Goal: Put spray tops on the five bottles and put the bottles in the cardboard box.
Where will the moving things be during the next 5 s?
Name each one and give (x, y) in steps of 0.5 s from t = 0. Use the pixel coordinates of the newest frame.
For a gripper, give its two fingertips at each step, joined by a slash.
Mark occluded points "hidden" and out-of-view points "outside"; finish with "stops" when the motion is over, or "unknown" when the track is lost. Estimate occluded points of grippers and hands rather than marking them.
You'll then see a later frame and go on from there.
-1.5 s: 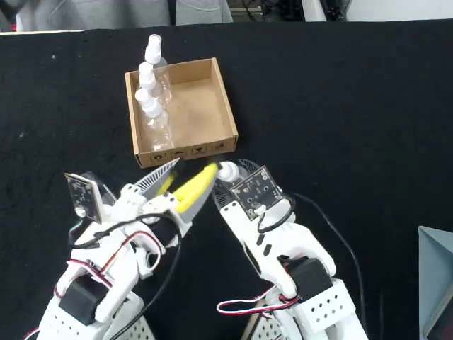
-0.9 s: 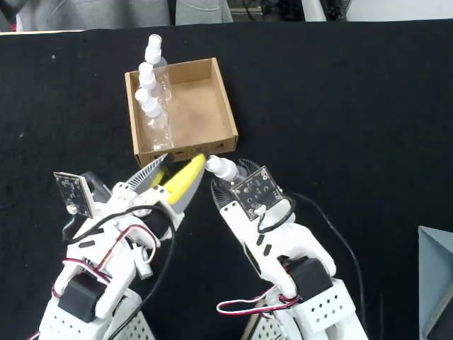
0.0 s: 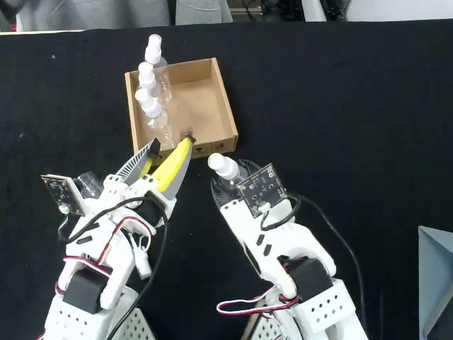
white spray top: (224, 166) (228, 170) (233, 173) (236, 176) (237, 179) (238, 182) (242, 181) stops
left gripper: (157, 139)/(190, 137) (170, 146)/(204, 147) (183, 154)/(217, 158) (190, 159)/(225, 165) (190, 160)/(226, 166) (190, 160)/(226, 167) (187, 157)/(224, 163) (163, 144)/(198, 146) (146, 143)/(180, 141) (145, 152)/(179, 148) (146, 159)/(179, 155)

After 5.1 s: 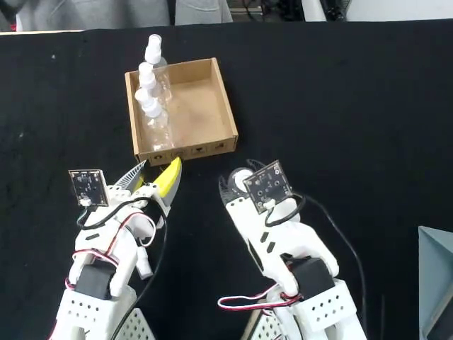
clear plastic bottle: (241, 181) (241, 181) (241, 180) (245, 174) (253, 160) (256, 141) (237, 122) (217, 103) (203, 91) (195, 81) (190, 77)
white spray top: (244, 180) (244, 180) (245, 179) (250, 176) (262, 170) (272, 160) (246, 128) (221, 96) (204, 76) (194, 64) (188, 58)
left gripper: (147, 160)/(179, 157) (146, 169)/(177, 165) (145, 177)/(170, 172) (143, 180)/(159, 176) (139, 179)/(150, 177) (138, 179)/(145, 177) (136, 179)/(143, 177) stops
right gripper: (221, 176)/(247, 159) (221, 176)/(247, 159) (221, 175)/(248, 159) (224, 168)/(251, 151) (227, 151)/(259, 132) (231, 133)/(268, 113) (214, 116)/(246, 100) (198, 98)/(225, 87) (187, 87)/(212, 78) (179, 77)/(205, 69) (176, 74)/(201, 66)

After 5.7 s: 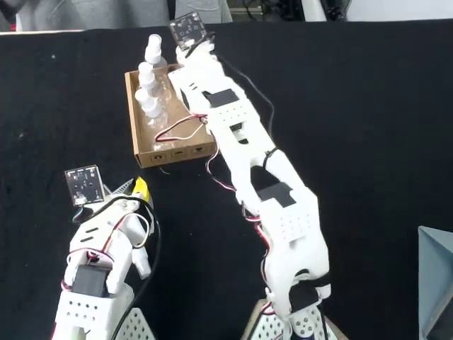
clear plastic bottle: (188, 76) (198, 77) (200, 79) (203, 83) stops
white spray top: (185, 55) (196, 55) (197, 55) hidden hidden hidden hidden (205, 57) stops
left gripper: (133, 178)/(139, 176) (133, 178)/(139, 176) (133, 178)/(139, 176) (133, 178)/(139, 176) (133, 178)/(139, 176) (133, 178)/(139, 176) (133, 178)/(139, 176) (132, 178)/(139, 176) (131, 178)/(137, 176) (128, 178)/(134, 176) (112, 178)/(119, 175)
right gripper: (174, 75)/(199, 67) (184, 75)/(210, 68) (185, 77)/(212, 70) (190, 85)/(216, 78) (194, 92)/(220, 84) (197, 96)/(223, 88) (199, 98)/(226, 90) (204, 101)/(232, 92) (210, 108)/(239, 100) (217, 116)/(247, 108) (225, 128)/(255, 118)

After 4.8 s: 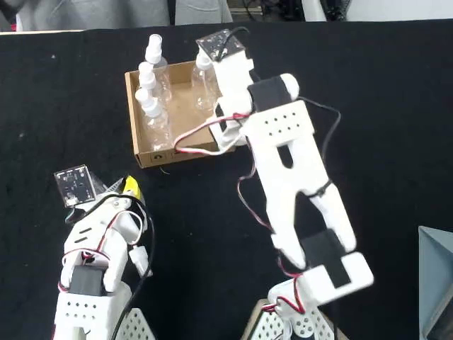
white spray top with dip tube: (137, 253) (137, 253) (137, 253) (137, 253) (137, 253) (137, 253) (137, 253) (136, 253) (130, 257) (124, 261) (120, 265)
left gripper: (123, 178)/(129, 175) (96, 178)/(104, 175) (76, 182)/(106, 174) (75, 182)/(109, 174) (73, 183)/(112, 174) (74, 184)/(115, 176) (77, 186)/(116, 180) (81, 194)/(117, 185) (88, 201)/(118, 188) (91, 198)/(119, 188) (93, 194)/(121, 187)
right gripper: (222, 123)/(252, 114) (228, 135)/(259, 123) (227, 137)/(258, 126) stops

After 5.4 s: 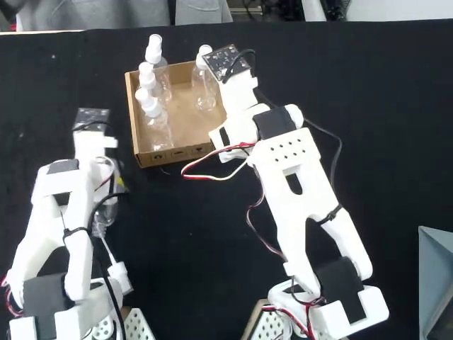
clear plastic bottle: (106, 200) (137, 206) (167, 212) (178, 216) (182, 215) stops
white spray top with dip tube: (116, 268) (124, 272) (131, 276) (133, 282) stops
left gripper: (95, 191)/(122, 186) (130, 193)/(154, 198) (164, 196)/(187, 210) (170, 190)/(196, 204) (146, 179)/(182, 189) (119, 174)/(160, 176) (98, 172)/(138, 166) (78, 171)/(115, 157) (65, 172)/(101, 153) (61, 172)/(96, 154) (61, 172)/(96, 154)
right gripper: (226, 140)/(256, 128) (248, 132)/(280, 124) (270, 125)/(303, 119) (270, 125)/(303, 119) (270, 125)/(303, 119) (256, 142)/(286, 130) (231, 169)/(257, 151) (206, 197)/(228, 171) (194, 216)/(209, 186) (185, 232)/(192, 199) (180, 239)/(184, 204)

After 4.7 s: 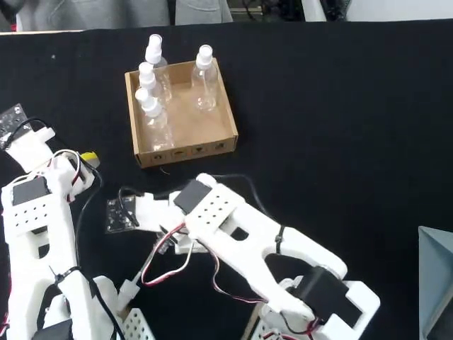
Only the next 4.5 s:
clear plastic bottle: (183, 215) (183, 215) (178, 218) (176, 222) (181, 222) (203, 215) (206, 212) (205, 210) (203, 207) (202, 205)
left gripper: (61, 172)/(96, 154) (61, 172)/(96, 154) (61, 172)/(96, 154) (61, 172)/(96, 154) (58, 172)/(92, 152) (57, 170)/(91, 150) stops
right gripper: (180, 239)/(185, 204) (180, 239)/(183, 204) (178, 237)/(180, 206) (177, 236)/(177, 210) (183, 234)/(181, 210) (203, 227)/(202, 203) (207, 224)/(204, 200) (204, 222)/(202, 197) (202, 219)/(201, 195) (200, 217)/(200, 193)

